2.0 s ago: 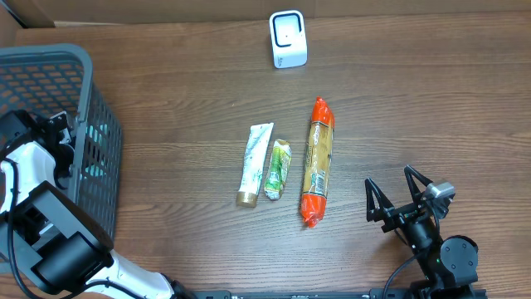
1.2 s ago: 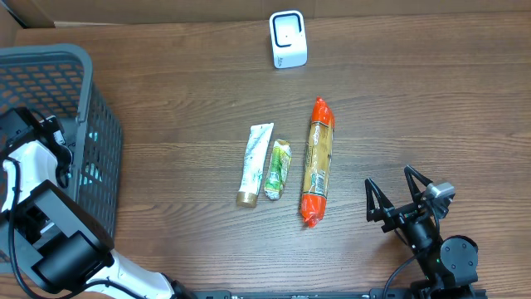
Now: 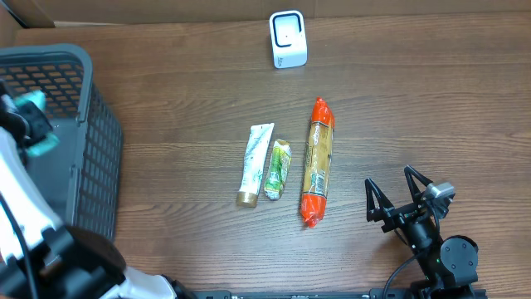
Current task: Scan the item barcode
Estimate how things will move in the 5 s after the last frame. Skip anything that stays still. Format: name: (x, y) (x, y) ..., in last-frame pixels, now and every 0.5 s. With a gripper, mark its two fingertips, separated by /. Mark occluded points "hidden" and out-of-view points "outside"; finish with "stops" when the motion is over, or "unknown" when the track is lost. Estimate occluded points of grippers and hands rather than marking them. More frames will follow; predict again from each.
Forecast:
teal snack packet: (35, 123) (64, 74) (208, 97) (213, 125) (218, 152) (219, 158) stops
robot's left gripper: (31, 129)/(32, 128) (86, 84)/(88, 83) (211, 111)/(213, 111) (224, 153)/(242, 149) (216, 143)/(247, 135) (162, 113)/(210, 109) (107, 156)/(162, 143) (105, 157)/(160, 143) (110, 152)/(163, 139) (117, 154)/(168, 141) (125, 151)/(173, 138)

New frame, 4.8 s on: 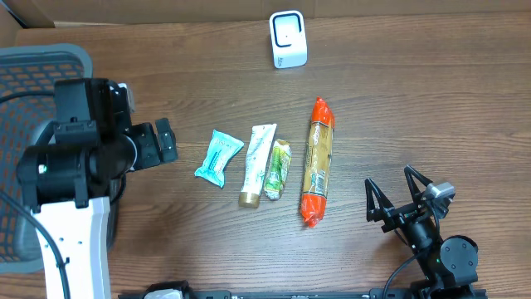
robot's right gripper: (368, 179)/(404, 168) (368, 179)/(404, 168) (368, 179)/(404, 168) (368, 179)/(404, 168) (368, 179)/(404, 168) (368, 179)/(404, 168) (368, 179)/(404, 168) (368, 179)/(404, 168) (370, 177)/(407, 165) (369, 181)/(406, 167) (365, 163)/(403, 153)

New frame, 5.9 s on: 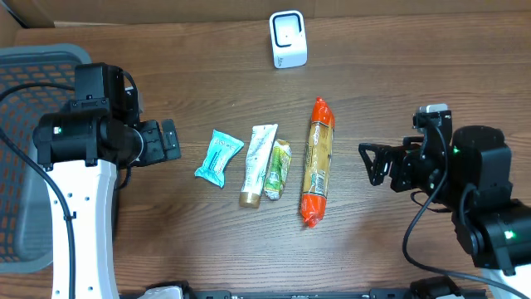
robot's right gripper: (361, 148)/(401, 141) (356, 146)/(397, 141) (356, 142)/(396, 136) (354, 140)/(393, 136) (354, 139)/(393, 136) (352, 140)/(391, 137) (347, 146)/(384, 142) (345, 122)/(384, 123) (313, 127)/(351, 127) (300, 148)/(335, 146) (304, 150)/(332, 148)

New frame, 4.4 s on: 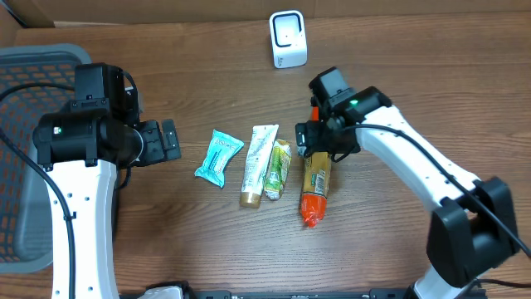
spaghetti pack with orange ends: (318, 162) (318, 162) (319, 162) (334, 163) (353, 167) (368, 171) (368, 171) (377, 178) (387, 185) (396, 192) (396, 192)
robot's right gripper: (300, 148)/(335, 146) (302, 149)/(332, 147) (318, 153)/(332, 152) (358, 155)/(359, 156) (370, 156)/(379, 158) (346, 108)/(376, 111) (349, 126)/(375, 125) (408, 145)/(435, 156) (373, 134)/(397, 140) (383, 139)/(407, 143) (382, 168)/(407, 174)

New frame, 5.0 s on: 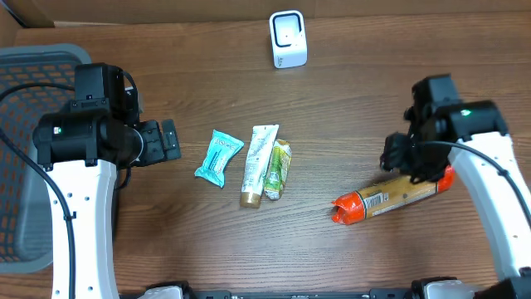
spaghetti pack with orange ends: (396, 192) (396, 192) (396, 192) (396, 192) (396, 191) (393, 174) (390, 158) stops
robot's right gripper: (382, 168)/(407, 174) (376, 184)/(401, 191) (373, 182)/(399, 190) (366, 188)/(392, 196) (354, 228)/(378, 238) (346, 207)/(367, 217) (350, 160)/(370, 169) (360, 121)/(385, 132) (365, 127)/(392, 137) (368, 130)/(395, 140) (369, 127)/(397, 137)

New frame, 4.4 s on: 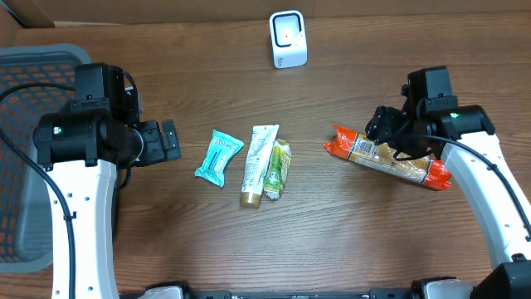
robot's right gripper: (368, 130)/(395, 140) (369, 127)/(397, 137) (371, 123)/(399, 133) (378, 113)/(410, 122) (378, 115)/(409, 124) (378, 114)/(409, 124) (378, 114)/(409, 123) (378, 113)/(409, 123) (377, 113)/(410, 122) (375, 101)/(407, 110) (370, 106)/(403, 116)

